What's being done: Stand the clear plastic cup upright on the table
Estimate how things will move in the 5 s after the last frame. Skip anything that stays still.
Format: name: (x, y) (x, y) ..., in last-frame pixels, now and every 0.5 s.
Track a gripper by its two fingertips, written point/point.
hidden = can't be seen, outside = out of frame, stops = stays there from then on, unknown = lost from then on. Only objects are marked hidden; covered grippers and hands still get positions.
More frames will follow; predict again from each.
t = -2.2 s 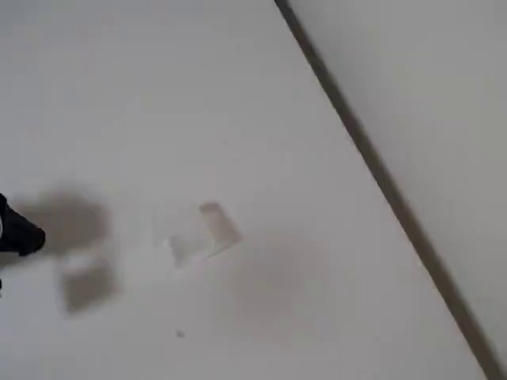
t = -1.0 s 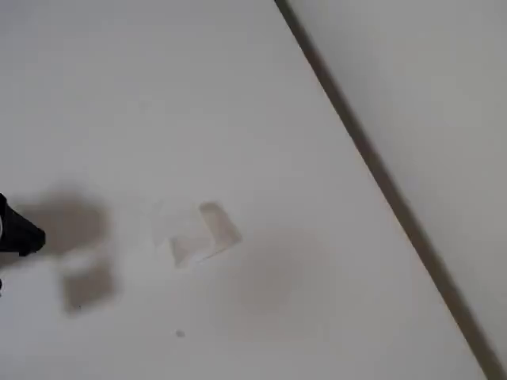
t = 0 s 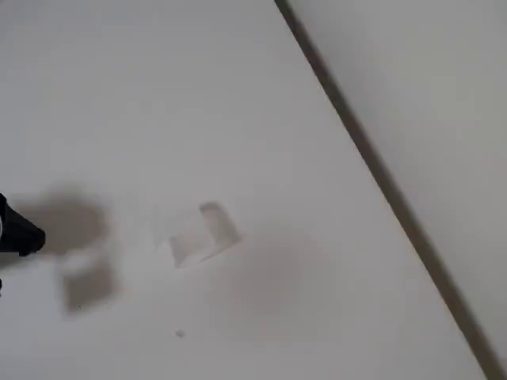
clear plastic cup: (185, 231) (185, 231) (185, 231) (185, 231) (188, 229) (191, 227) (187, 229) (179, 234) (174, 236) (175, 232) (177, 228)
black robot gripper: (44, 235)/(41, 245) (70, 217)/(59, 236) (123, 202)/(91, 228) (193, 190)/(132, 220) (201, 191)/(147, 224) (210, 192)/(163, 228) (208, 213)/(172, 225) (198, 247)/(178, 216) (191, 270)/(177, 205) (189, 275)/(165, 189) (186, 281)/(154, 173)

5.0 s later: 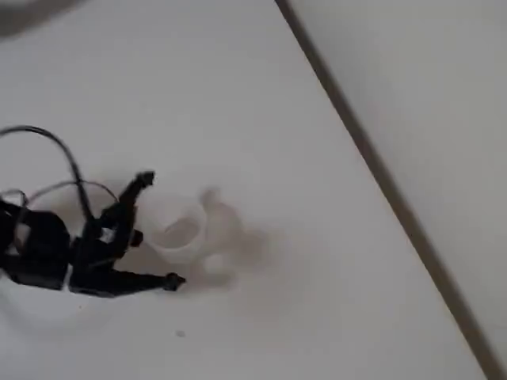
black robot gripper: (186, 281)/(154, 173) (135, 260)/(110, 212) (83, 238)/(66, 250) (69, 239)/(58, 249) (56, 239)/(49, 248) (48, 239)/(44, 248) stops

